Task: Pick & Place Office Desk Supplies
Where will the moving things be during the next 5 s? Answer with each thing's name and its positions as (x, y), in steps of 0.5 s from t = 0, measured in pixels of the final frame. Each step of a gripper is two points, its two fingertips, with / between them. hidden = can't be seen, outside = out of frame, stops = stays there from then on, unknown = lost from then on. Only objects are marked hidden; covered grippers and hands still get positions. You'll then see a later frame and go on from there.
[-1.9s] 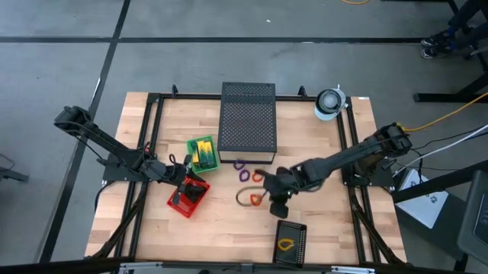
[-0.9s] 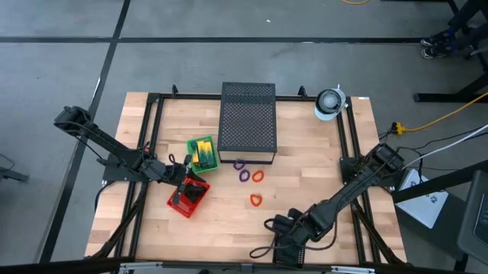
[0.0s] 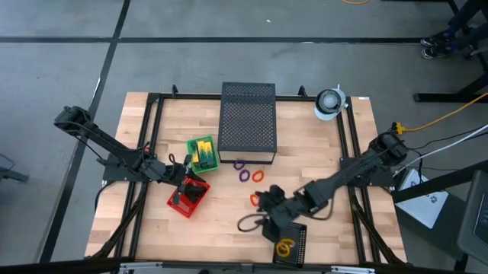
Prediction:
red hair tie: (255, 200) (255, 200) (255, 200) hidden (246, 205) (251, 220) (279, 240) hidden hidden (288, 238) (288, 238)
robot's right gripper: (255, 223)/(258, 212) (254, 203)/(258, 194) (257, 198)/(262, 190) (259, 199)/(264, 192) (251, 201)/(251, 201) (254, 218)/(254, 217) (286, 238)/(286, 238) (292, 241)/(296, 234) (267, 223)/(273, 213) (256, 194)/(257, 184) (257, 185)/(256, 176)

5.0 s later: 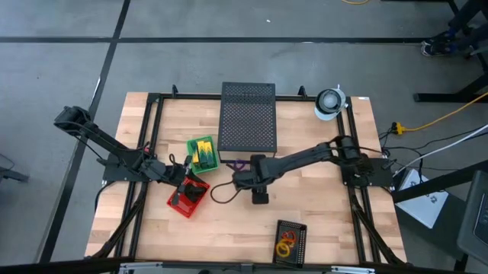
robot's right gripper: (257, 185)/(256, 176) (260, 184)/(260, 176) (259, 188)/(259, 187) (251, 210)/(251, 210) (281, 230)/(281, 230) (285, 244)/(285, 244) (283, 245)/(286, 235) (250, 202)/(254, 193) (241, 186)/(243, 177) (243, 187)/(244, 179) (243, 183)/(244, 175)

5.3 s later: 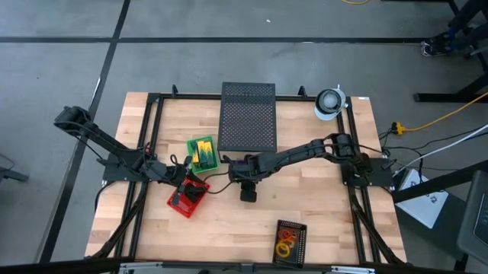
robot's right gripper: (245, 186)/(245, 180) (245, 187)/(245, 186) (238, 206)/(238, 206) (252, 221)/(252, 221) (272, 243)/(272, 243) (285, 252)/(286, 252) (286, 253)/(287, 251) (279, 254)/(282, 243) (243, 204)/(246, 194) (240, 181)/(240, 172) (236, 178)/(236, 170)

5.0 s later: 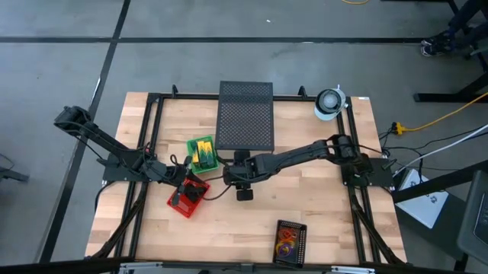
purple hair tie: hidden (239, 164) hidden hidden hidden hidden hidden (258, 203) (267, 227) (277, 232) (285, 231)
robot's left gripper: (205, 184)/(203, 189) (205, 184)/(203, 189) (220, 187)/(218, 192) (237, 175)/(235, 179) (236, 162)/(235, 167) (237, 161)/(235, 166) (236, 172)/(236, 172) (247, 198)/(247, 198) (261, 229)/(261, 229) (275, 240)/(275, 240) (280, 232)/(277, 236)
robot's right gripper: (236, 178)/(236, 170) (237, 190)/(237, 181) (235, 210)/(237, 200) (241, 212)/(244, 202) (245, 212)/(248, 202) (246, 215)/(249, 205) (247, 215)/(250, 205) (271, 222)/(277, 211) (274, 221)/(281, 211) stops

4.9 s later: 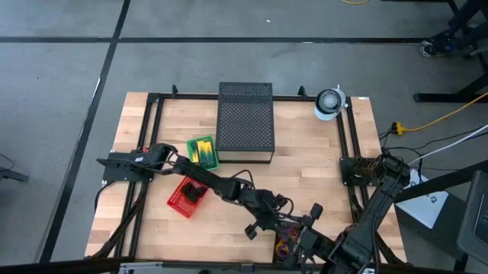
yellow hair tie: (283, 249) (283, 249) (283, 249) (283, 249) (283, 249) (283, 249) (277, 230) (264, 184) (251, 137) (240, 107) (235, 90)
red hair tie: (288, 238) hidden hidden hidden hidden hidden hidden hidden (258, 129) (251, 108) (246, 91)
red hair tie: (286, 234) hidden hidden hidden hidden hidden hidden hidden (262, 130) (254, 109) (249, 92)
purple hair tie: (285, 248) (285, 248) (285, 248) (285, 248) (285, 248) (285, 248) (280, 230) (265, 183) (251, 136) (241, 106) (236, 89)
purple hair tie: (285, 231) (285, 231) (285, 232) hidden hidden hidden hidden hidden (262, 123) (255, 103) (251, 87)
black plastic basket: (290, 244) (290, 244) (290, 244) (290, 244) (290, 244) (290, 244) (284, 225) (271, 180) (258, 135) (249, 103) (246, 86)
robot's left gripper: (280, 233)/(278, 235) (280, 230)/(273, 237) (241, 189)/(237, 197) (218, 189)/(216, 197) (218, 193)/(217, 200) (219, 194)/(217, 202) (219, 195)/(217, 203) (216, 201)/(214, 208) stops
robot's right gripper: (274, 224)/(280, 213) (276, 223)/(282, 212) (279, 208)/(285, 199) (293, 221)/(296, 212) (296, 224)/(297, 215) (289, 229)/(290, 220) (288, 222)/(288, 221) (287, 193)/(288, 193) (279, 129)/(280, 128) (271, 87)/(272, 87) (261, 83)/(261, 83)

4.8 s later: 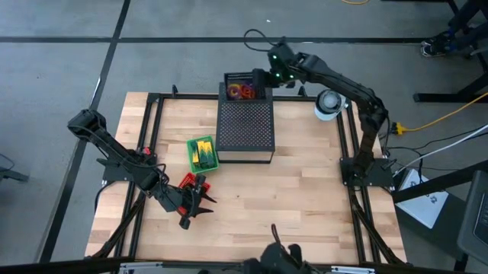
red plastic basket: (188, 195) (188, 195) (188, 195) (188, 195) (188, 195) (188, 195) (188, 195) (188, 195) (187, 195) (198, 167) (209, 132)
robot's left gripper: (216, 204)/(213, 212) (215, 204)/(213, 212) (215, 205)/(212, 213) (215, 206)/(212, 214) (216, 193)/(215, 200) (191, 199)/(187, 205) (183, 214)/(178, 220) (186, 210)/(182, 216) (181, 216)/(181, 216) (188, 185)/(188, 185) (205, 152)/(205, 152)
robot's right gripper: (261, 83)/(261, 83) (263, 80)/(264, 80) (262, 82)/(263, 82) (259, 84)/(263, 84) (265, 72)/(269, 72) (254, 101)/(257, 98) (251, 108)/(254, 105) stops

